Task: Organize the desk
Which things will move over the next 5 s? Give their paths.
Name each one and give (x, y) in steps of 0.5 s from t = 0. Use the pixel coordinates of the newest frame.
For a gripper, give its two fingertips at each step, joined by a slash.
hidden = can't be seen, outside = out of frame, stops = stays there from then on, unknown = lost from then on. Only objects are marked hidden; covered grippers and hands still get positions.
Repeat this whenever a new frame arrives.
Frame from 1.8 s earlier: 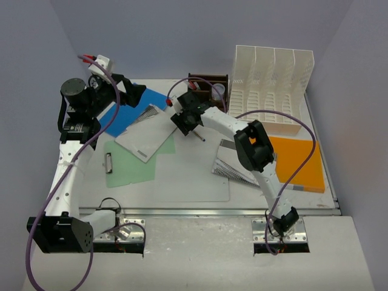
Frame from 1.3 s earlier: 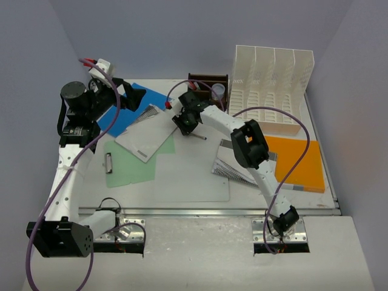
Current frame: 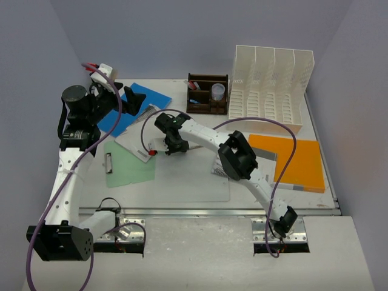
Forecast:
slim pen: (192, 147) (187, 138) (215, 78) (203, 79) (202, 83) (199, 85) stops
gray-striped setup guide: (245, 163) (245, 163) (245, 163) (245, 163) (245, 163) (245, 163) (245, 163) (245, 162) (246, 160) (241, 157) (232, 154)
robot's left gripper: (123, 83)/(144, 95) (122, 85)/(143, 95) (130, 92)/(148, 96) (130, 92)/(148, 94) (129, 93)/(147, 95) (128, 96)/(147, 98) (128, 102)/(147, 104) (126, 104)/(145, 106) (126, 105)/(145, 106) (140, 106)/(158, 111) (170, 104)/(179, 123)
robot's right gripper: (185, 150)/(184, 149) (178, 136)/(178, 135) (215, 58)/(217, 58) (202, 65)/(203, 64) (200, 71)/(201, 71) (194, 88)/(208, 77) (218, 147)/(229, 131) (235, 181)/(246, 166) (231, 170)/(234, 165) (233, 161)/(233, 161) (225, 148)/(225, 148)

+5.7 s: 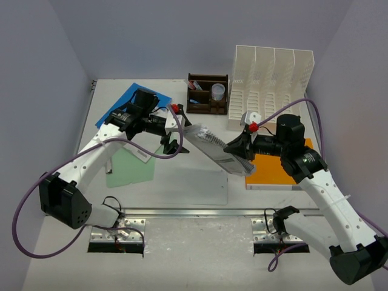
gray-striped setup guide: (218, 150) (218, 139) (221, 119) (225, 95) (226, 87) (225, 84) (233, 80) (254, 73) (266, 56) (260, 33) (254, 26)
robot's left gripper: (195, 129)/(190, 151) (201, 135)/(201, 135) (211, 87)/(212, 87) (213, 87)/(213, 87) (211, 83)/(211, 83) (209, 80)/(209, 80) (197, 84)/(206, 67) (158, 75)/(171, 63) (145, 77)/(161, 69) (144, 80)/(160, 72) (142, 80)/(158, 72)
robot's right gripper: (224, 148)/(224, 148) (226, 135)/(231, 127) (254, 102)/(274, 93) (231, 122)/(246, 104) (200, 122)/(210, 103) (217, 98)/(220, 94) (230, 103)/(230, 102) (260, 77)/(261, 76) (272, 56)/(273, 56) outside (261, 13)/(262, 13)

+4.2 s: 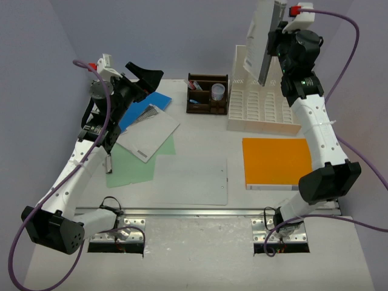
gray-striped setup guide: (263, 38) (257, 30) (253, 25) (257, 29) (255, 33) (251, 49) (246, 64) (246, 66) (243, 76) (239, 80) (239, 82)
robot's left gripper: (145, 80)/(161, 72) (144, 80)/(160, 72) (141, 81)/(157, 73) (141, 82)/(157, 73) (142, 82)/(157, 73) (142, 84)/(157, 75) (142, 85)/(157, 76) (140, 89)/(155, 79) (136, 93)/(152, 83) (136, 97)/(152, 88) (136, 101)/(157, 101)
robot's right gripper: (273, 31)/(274, 31) outside (260, 15)/(261, 15) (263, 25)/(264, 25) (262, 32)/(263, 31) (255, 39)/(256, 39) (251, 61)/(251, 61) (248, 57)/(249, 57) (243, 81)/(243, 81) (232, 85)/(233, 84) (222, 104)/(234, 100)

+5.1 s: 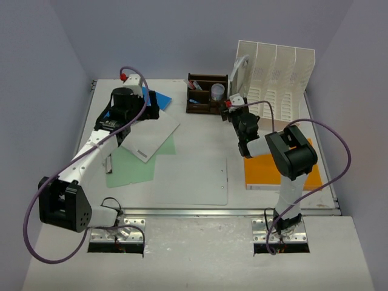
white booklet: (147, 133) (147, 133) (150, 135) (155, 139) (159, 126) (163, 130) (164, 135) (164, 136) (165, 136) (165, 136) (167, 138)
green clipboard: (140, 159) (140, 159) (142, 161) (145, 164) (147, 166) stops
white clipboard: (190, 179) (190, 179) (191, 180) (192, 181) (196, 182) stops
robot's left gripper: (135, 106)/(157, 108) (137, 107)/(150, 114) (140, 123)/(146, 127) (146, 126)/(146, 126) (147, 112)/(147, 112) (151, 119)/(151, 119) (153, 126)/(153, 126) stops
robot's right gripper: (223, 104)/(236, 99) (234, 83)/(249, 77) (230, 110)/(242, 108) (234, 105)/(247, 104) (215, 111)/(224, 111) (192, 126)/(197, 125) (182, 129)/(184, 129) (175, 134)/(175, 134) (208, 119)/(216, 117) (191, 133)/(194, 129) (183, 126)/(183, 125)

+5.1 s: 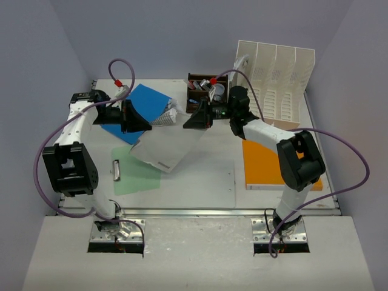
white booklet: (168, 139) (181, 135) (231, 82) (261, 69) (259, 74) (248, 74) (244, 73) (234, 60) (238, 55) (247, 61) (249, 78)
robot's left gripper: (153, 126)/(153, 126) (150, 115)/(151, 130) (126, 88)/(142, 104) (119, 86)/(138, 96) (118, 87)/(137, 95) (119, 91)/(137, 97) (120, 95)/(138, 101) stops
robot's right gripper: (183, 127)/(183, 126) (190, 124)/(190, 124) (249, 82)/(249, 82) (277, 67)/(277, 67) (267, 73)/(267, 73) (246, 69)/(246, 69) (238, 70)/(238, 70) (242, 58)/(242, 58) (242, 57)/(242, 57) (255, 65)/(255, 65) (257, 71)/(257, 71)

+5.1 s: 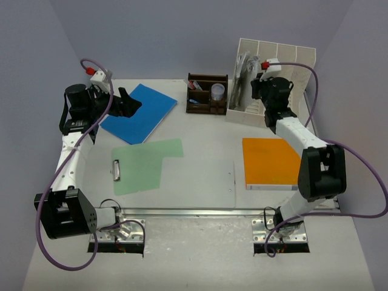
white booklet: (250, 83) (246, 76) stops
robot's left gripper: (123, 98)/(140, 103) (123, 99)/(140, 104) (123, 100)/(140, 105) (128, 103)/(144, 110) (177, 123)/(184, 144) (189, 114)/(196, 134) (189, 114)/(195, 134) (187, 116)/(193, 136) (184, 118)/(191, 138) stops
robot's right gripper: (253, 81)/(253, 81) (247, 68)/(247, 68) (238, 48)/(249, 45) (229, 84)/(229, 84) (230, 96)/(230, 96) (229, 88)/(230, 88) (227, 101)/(229, 98) (234, 105)/(237, 103) (228, 91)/(236, 89) (232, 90)/(240, 89) (234, 87)/(235, 87)

